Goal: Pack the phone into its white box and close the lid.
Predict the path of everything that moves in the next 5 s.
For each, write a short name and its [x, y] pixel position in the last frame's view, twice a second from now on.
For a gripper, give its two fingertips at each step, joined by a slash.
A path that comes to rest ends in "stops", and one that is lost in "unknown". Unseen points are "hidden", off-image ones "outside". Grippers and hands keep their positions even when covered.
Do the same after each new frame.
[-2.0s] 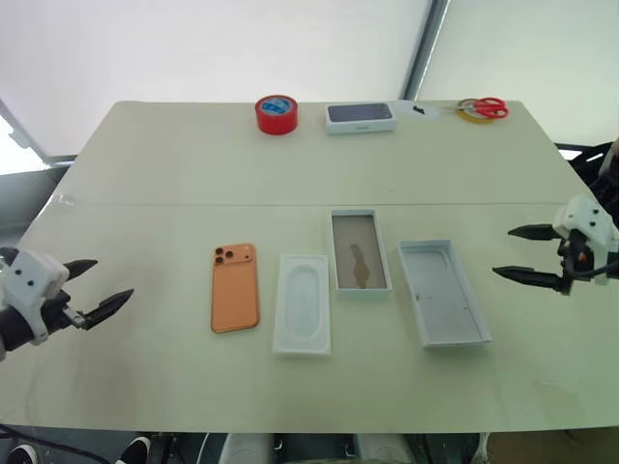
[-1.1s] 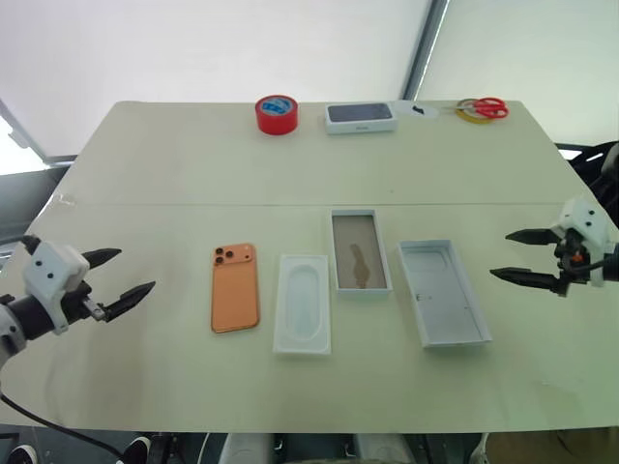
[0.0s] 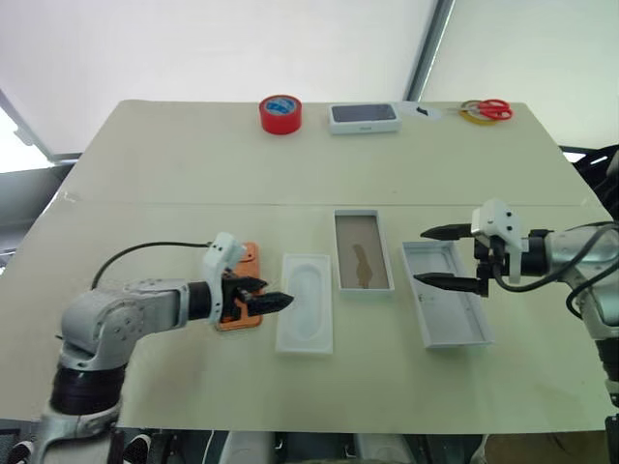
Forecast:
white moulded insert tray: [306, 304] [308, 303] [308, 303] [310, 304] [306, 276] [298, 256] [303, 239] [318, 236] [339, 255] [345, 259] [348, 257]
white box base with brown interior: [362, 252] [364, 252] [365, 252] [367, 252] [368, 252] [368, 253] [343, 251] [347, 259] stops
left gripper: [269, 283]/[295, 299] [309, 275]/[315, 276] [297, 279]/[303, 277] [295, 281]/[301, 279] [284, 257]/[290, 255] [274, 241]/[279, 238] [279, 225]/[283, 221] [294, 222]/[299, 218] [320, 239]/[325, 235] [330, 237]/[336, 234] [338, 233]/[346, 228]
right gripper: [420, 235]/[412, 276] [421, 236]/[413, 276] [417, 235]/[409, 277] [413, 239]/[406, 280] [370, 288]/[373, 337] [368, 283]/[370, 304] [337, 288]/[334, 295] [348, 268]/[344, 306] [401, 242]/[394, 274] [402, 246]/[395, 279] [404, 252]/[396, 286]

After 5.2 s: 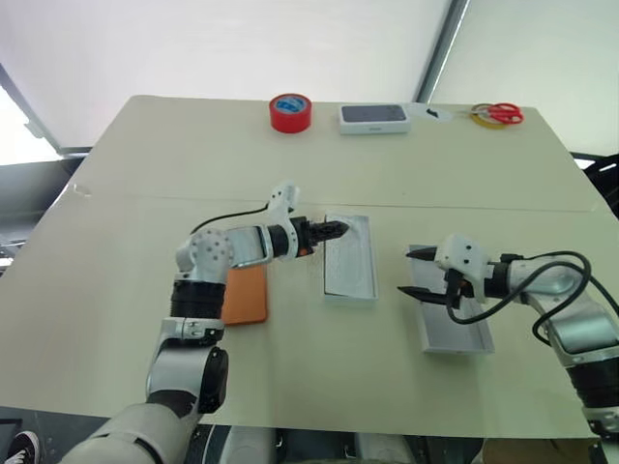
orange phone: [245, 281] [244, 282] [239, 285] [238, 285] [236, 286] [239, 285] [243, 282] [245, 281] [241, 280] [237, 267] [248, 259]
left gripper: [341, 231]/[350, 226] [295, 212]/[308, 212] [192, 191]/[221, 204] [192, 240]/[217, 248] [188, 266]/[209, 267] [212, 288]/[220, 285] [233, 284]/[246, 280] [248, 282]/[265, 277] [243, 285]/[254, 281] [239, 280]/[247, 276] [250, 274]/[258, 269]
right gripper: [404, 254]/[397, 288] [378, 247]/[374, 261] [338, 243]/[338, 245] [307, 249]/[307, 252] [271, 253]/[271, 256] [267, 280]/[267, 283] [269, 280]/[269, 283] [269, 280]/[269, 282] [267, 277]/[266, 280] [261, 257]/[260, 269] [295, 271]/[296, 291]

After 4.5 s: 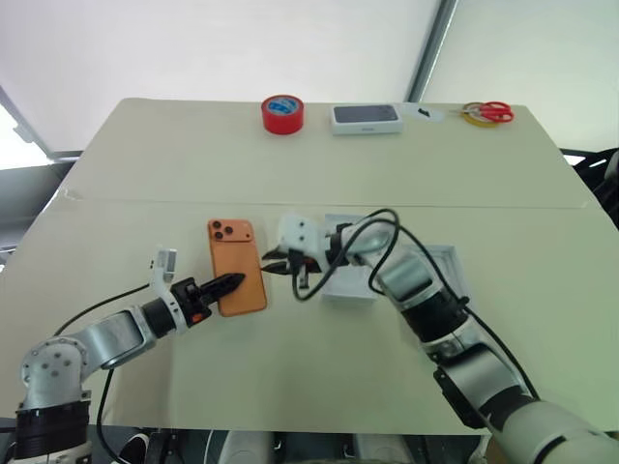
orange phone: [237, 267] [248, 259] [260, 251] [266, 241] [274, 234] [292, 238] [309, 241] [313, 235] [321, 244] [324, 254] [323, 255]
white moulded insert tray: [349, 255] [348, 255] [347, 255] [336, 255] [324, 255] [321, 254] [321, 255] [323, 255] [324, 256] [324, 256] hidden
white box base with brown interior: [349, 258] [348, 258] [347, 258] [336, 258] [324, 258] stops
left gripper: [239, 280]/[247, 276] [250, 274]/[258, 269] [262, 267]/[269, 262] [268, 257]/[275, 252] [277, 250]/[283, 245] [293, 253]/[300, 248] [309, 254]/[316, 250] [313, 246]/[320, 242] [321, 250]/[331, 244] [319, 254]/[331, 249] [288, 255]/[295, 251]
right gripper: [261, 257]/[260, 269] [295, 271]/[296, 291] [330, 284]/[332, 313] [331, 291]/[331, 303] [319, 285]/[317, 302] [331, 261]/[328, 288] [362, 235]/[357, 259] [363, 234]/[358, 257] [366, 235]/[361, 259] [367, 236]/[361, 259] [364, 238]/[361, 253]

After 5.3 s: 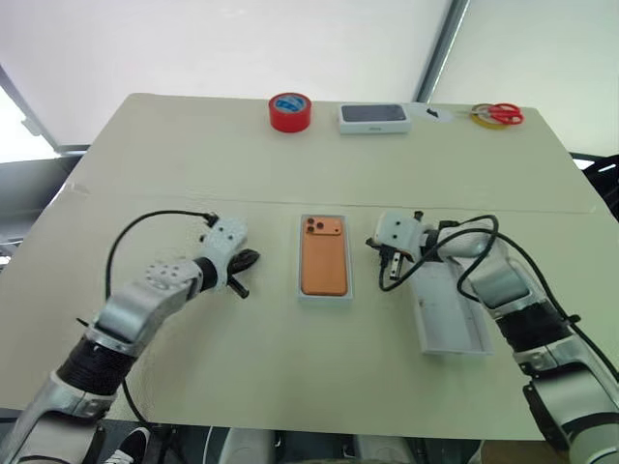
orange phone: [324, 255] [348, 263] [388, 278] [402, 285] [402, 285] [402, 285] [398, 284] stops
white box base with brown interior: [324, 259] [348, 266] [388, 281] [402, 287] [402, 287] [402, 287] [399, 286] stops
white box lid with orange phone print: [448, 301] [456, 303] [473, 307] [491, 309] [501, 311] [511, 312] [507, 308] [504, 305] [500, 301] [451, 275] [370, 231]
left gripper: [257, 256]/[260, 254] [318, 262]/[321, 264] [357, 276]/[360, 278] [354, 279]/[359, 288] [315, 264]/[324, 289] [276, 248]/[290, 290] [264, 254]/[274, 303] [264, 254]/[274, 305] [267, 254]/[279, 305] [274, 255]/[283, 291] [283, 255]/[288, 268]
right gripper: [366, 241]/[366, 244] [379, 266]/[379, 269] [417, 289]/[417, 292] [436, 285]/[432, 291] [449, 264]/[434, 281] [461, 244]/[435, 270] [469, 298]/[442, 316] [468, 302]/[442, 312] [466, 299]/[455, 301] [424, 273]/[419, 272] [357, 230]/[352, 228]

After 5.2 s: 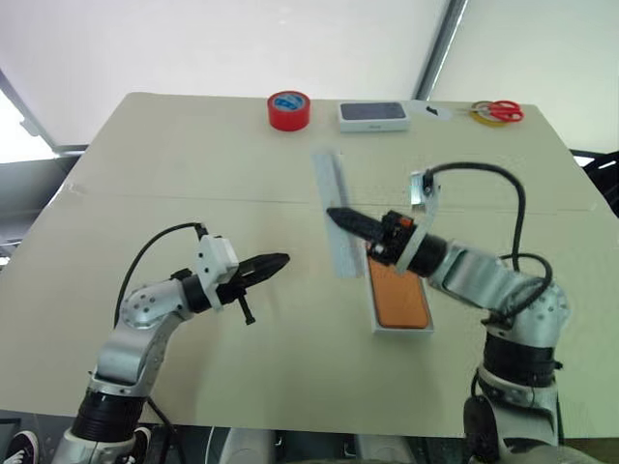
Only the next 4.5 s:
white box lid with orange phone print: [338, 214] [328, 269] [362, 276] [382, 280] [392, 281] [403, 279] stops
left gripper: [287, 255]/[290, 258] [305, 255]/[308, 257] [341, 258]/[344, 260] [336, 268]/[339, 271] [344, 270]/[347, 272] [366, 266]/[369, 268] [370, 270]/[373, 272] [370, 272]/[373, 274] [369, 273]/[372, 275] [364, 255]/[367, 257]
right gripper: [330, 213]/[326, 210] [321, 260]/[317, 258] [369, 261]/[365, 259] [408, 257]/[405, 254] [423, 262]/[420, 259] [431, 273]/[429, 270] [435, 272]/[433, 270] [434, 264]/[432, 262] [433, 262]/[431, 260] [431, 251]/[429, 249]

